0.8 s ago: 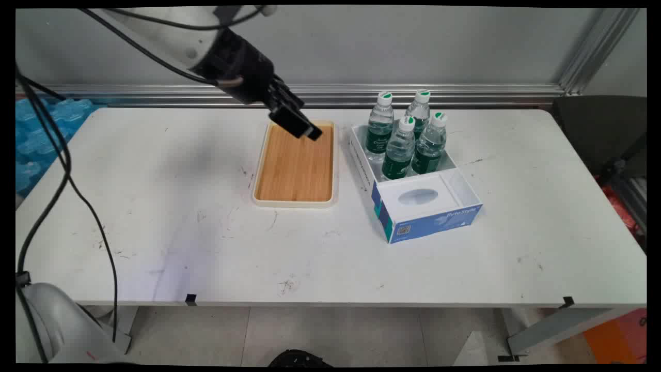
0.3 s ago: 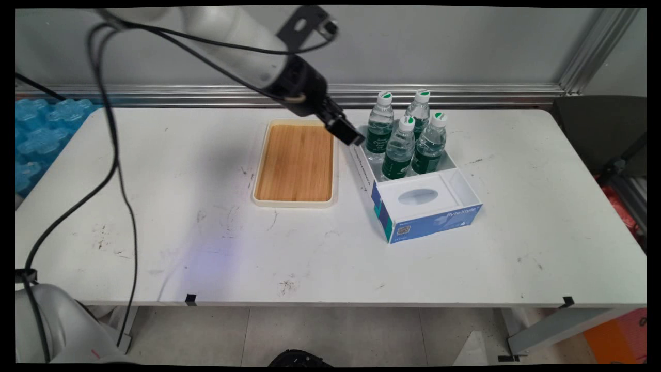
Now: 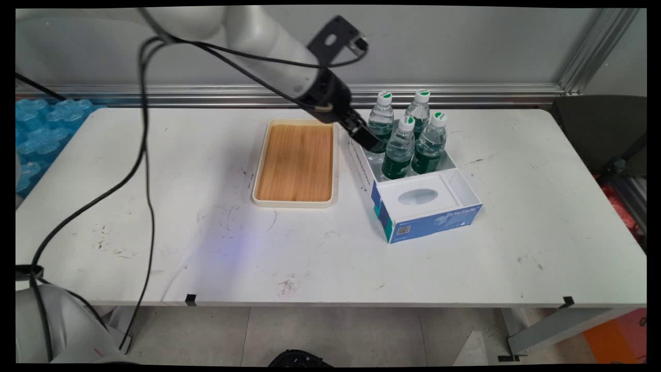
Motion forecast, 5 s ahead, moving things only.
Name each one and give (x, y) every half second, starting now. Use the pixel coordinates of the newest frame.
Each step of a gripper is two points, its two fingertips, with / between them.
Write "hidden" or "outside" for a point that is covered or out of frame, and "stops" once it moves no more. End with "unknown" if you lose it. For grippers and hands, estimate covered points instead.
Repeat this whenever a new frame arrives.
water bottle with green label: (399, 153) (399, 153) (399, 153) (399, 149) (399, 128) (383, 112) (344, 106) (299, 103) (298, 120) (300, 139) (303, 158)
black robot gripper: (375, 146)/(359, 117) (397, 156)/(384, 127) (406, 163)/(395, 135) (405, 157)/(397, 135) (405, 134)/(398, 113) (388, 113)/(381, 93) (347, 109)/(342, 90) (302, 109)/(298, 91) (300, 126)/(297, 108) (302, 145)/(299, 126) (304, 163)/(301, 144)

